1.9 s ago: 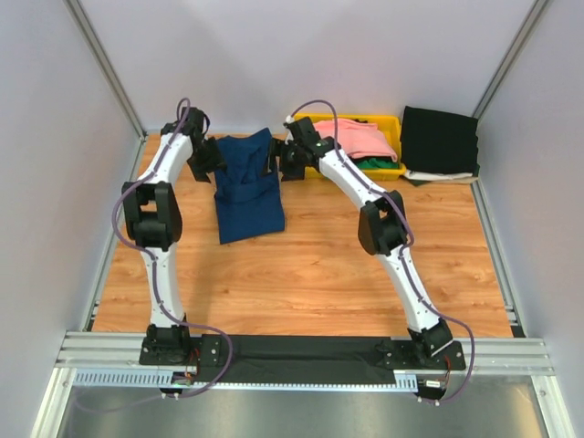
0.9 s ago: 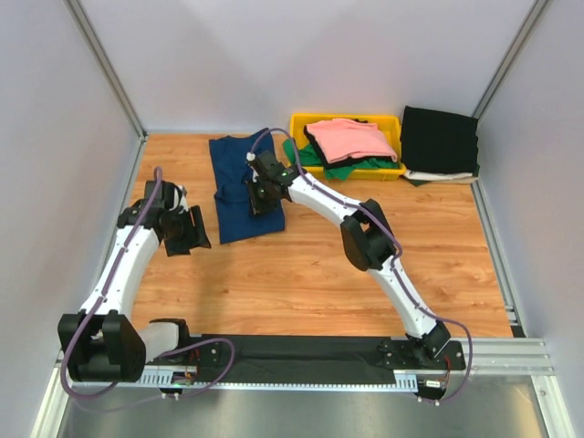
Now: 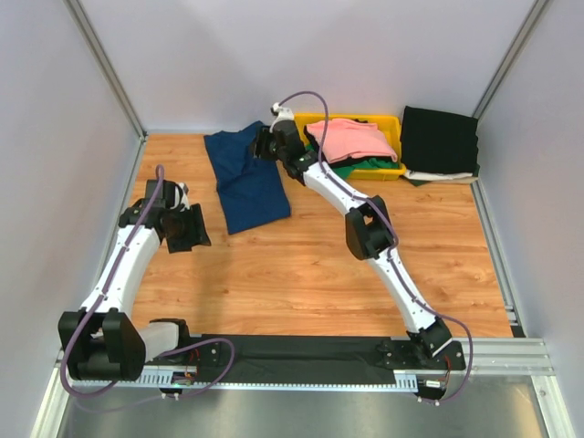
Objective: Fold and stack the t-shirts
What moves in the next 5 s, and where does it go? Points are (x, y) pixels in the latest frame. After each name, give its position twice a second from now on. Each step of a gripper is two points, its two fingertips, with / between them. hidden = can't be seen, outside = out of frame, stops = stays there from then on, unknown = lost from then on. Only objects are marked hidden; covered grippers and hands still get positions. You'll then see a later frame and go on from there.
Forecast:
navy t-shirt with cartoon print: (247, 179) (247, 179) (247, 179) (247, 179) (247, 179) (258, 198) (255, 228) (253, 225) (252, 222) (252, 215) (252, 216)
robot's left gripper: (193, 248)/(210, 243) (199, 246)/(220, 239) (221, 244)/(237, 233) (228, 237)/(241, 226) (235, 227)/(235, 227) (226, 242)/(226, 242) (217, 273)/(217, 273) (214, 246)/(214, 246) (214, 217)/(214, 217) (213, 184)/(233, 169) (213, 196)/(228, 188)
robot's right gripper: (251, 147)/(264, 147) (268, 144)/(294, 144) (290, 207)/(309, 210) (285, 211)/(291, 212) (287, 213)/(287, 213) (297, 239)/(297, 239) (295, 272)/(295, 272) (295, 233)/(295, 233) (291, 211)/(291, 211) (285, 175)/(310, 179) (259, 199)/(269, 200)

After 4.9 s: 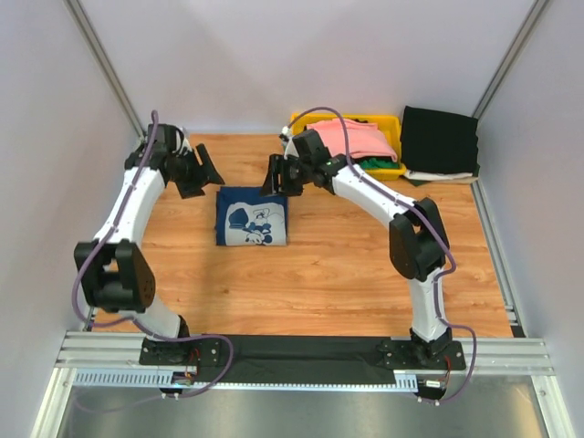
navy t-shirt with cartoon print: (252, 215) (252, 219) (252, 219) (252, 219) (251, 220) (250, 227) (284, 237) (352, 222) (394, 176) (407, 158) (420, 140)
robot's left gripper: (207, 193)/(224, 183) (239, 235)/(247, 230) (205, 208)/(229, 198) (188, 233)/(216, 228) (187, 248)/(213, 245) (180, 244)/(207, 242) (178, 244)/(204, 240) stops
robot's right gripper: (262, 194)/(275, 195) (270, 232)/(275, 234) (265, 225)/(287, 228) (285, 196)/(308, 199) (276, 195)/(296, 199) (269, 208)/(269, 209) (312, 220)/(312, 220) (375, 203)/(375, 203) (409, 152)/(410, 152) (425, 119)/(425, 119) (440, 106)/(440, 106)

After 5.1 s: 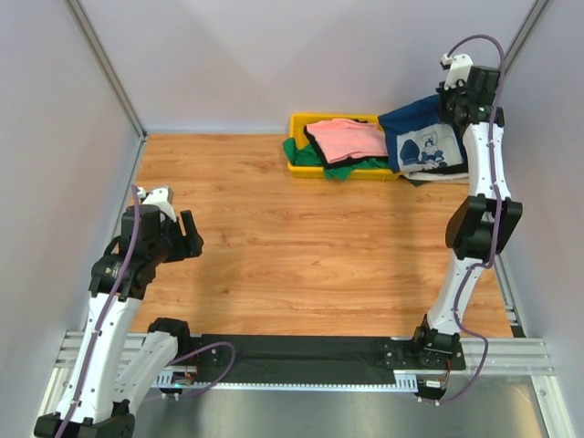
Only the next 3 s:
navy t-shirt with cartoon print: (422, 136) (429, 138) (432, 135) (435, 133) stops
robot's right gripper: (442, 109)/(442, 109) (455, 114)/(455, 114) (465, 116)/(465, 116) (461, 109)/(492, 108) (443, 104)/(469, 115) (443, 146)/(465, 161) (446, 105)/(472, 120)

